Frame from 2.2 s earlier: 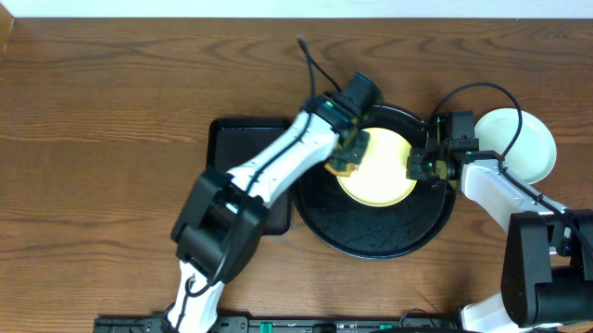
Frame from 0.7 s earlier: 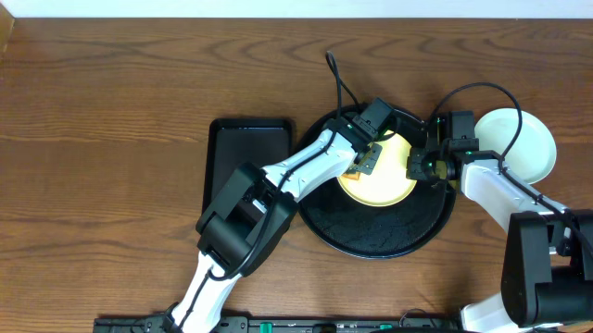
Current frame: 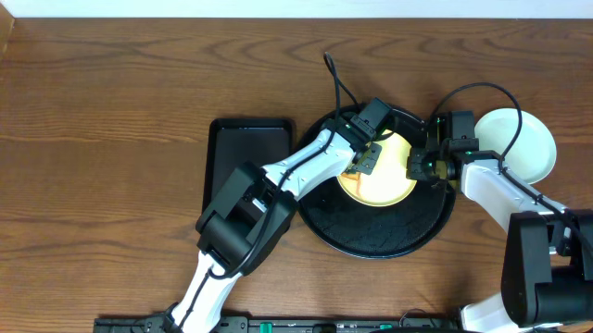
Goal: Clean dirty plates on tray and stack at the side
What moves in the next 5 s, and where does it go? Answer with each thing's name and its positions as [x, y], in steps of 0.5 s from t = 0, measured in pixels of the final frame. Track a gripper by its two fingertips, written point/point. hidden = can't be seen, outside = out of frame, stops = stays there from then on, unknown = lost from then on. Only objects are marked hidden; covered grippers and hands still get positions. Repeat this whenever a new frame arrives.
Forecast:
green and yellow sponge: [359, 165] [369, 169] [352, 132] [253, 134] [243, 168] stops
yellow plate: [375, 166] [375, 166] [375, 166] [375, 166] [375, 166] [375, 166] [385, 155] [380, 145] [370, 140] [368, 133] [368, 131]
robot's left gripper: [355, 155]/[356, 156] [375, 169]/[377, 170] [351, 123]/[352, 123] [248, 139]/[250, 139] [229, 166]/[253, 163] [224, 168]/[258, 164] stops
robot's right gripper: [416, 164]/[416, 164] [416, 164]/[416, 164] [416, 164]/[416, 164] [416, 164]/[417, 164] [413, 165]/[420, 166] [415, 166]/[415, 166] [426, 151]/[426, 151] [426, 134]/[426, 134] [393, 122]/[393, 122] [387, 128]/[387, 128] [397, 126]/[397, 126]

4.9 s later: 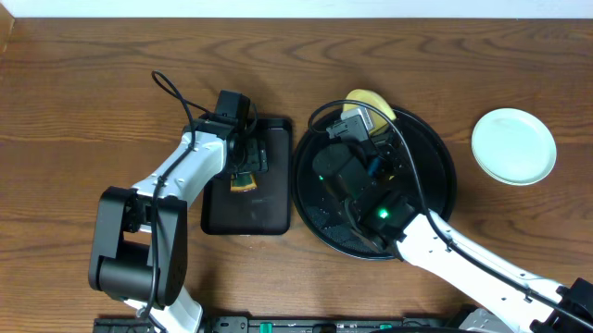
yellow plate: [369, 129] [364, 141] [456, 119] [526, 126] [515, 141] stops
robot's right gripper: [396, 123]/[396, 123] [405, 128]/[405, 128] [517, 128]/[517, 128] [573, 150]/[573, 150] [543, 143]/[565, 162] [443, 111]/[485, 113] [420, 115]/[461, 111] [424, 115]/[466, 112] [465, 102]/[531, 82] [458, 172]/[531, 155] [436, 186]/[495, 173]

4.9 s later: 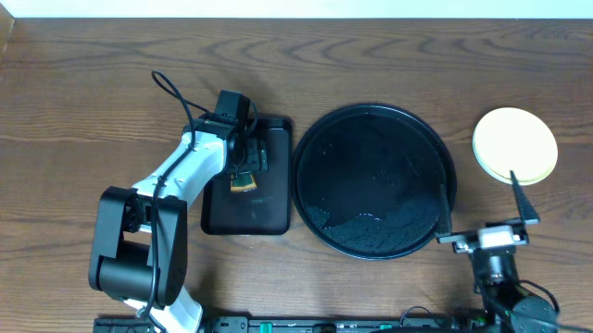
robot's left gripper: [224, 168]/[258, 164] [224, 168]/[258, 164] [224, 168]/[258, 164] [224, 168]/[258, 164] [221, 163]/[256, 159] [172, 148]/[216, 139] [132, 183]/[172, 169] [137, 184]/[173, 172] [160, 195]/[198, 185] stops
robot's right gripper: [441, 184]/[505, 172] [423, 196]/[475, 181] stops

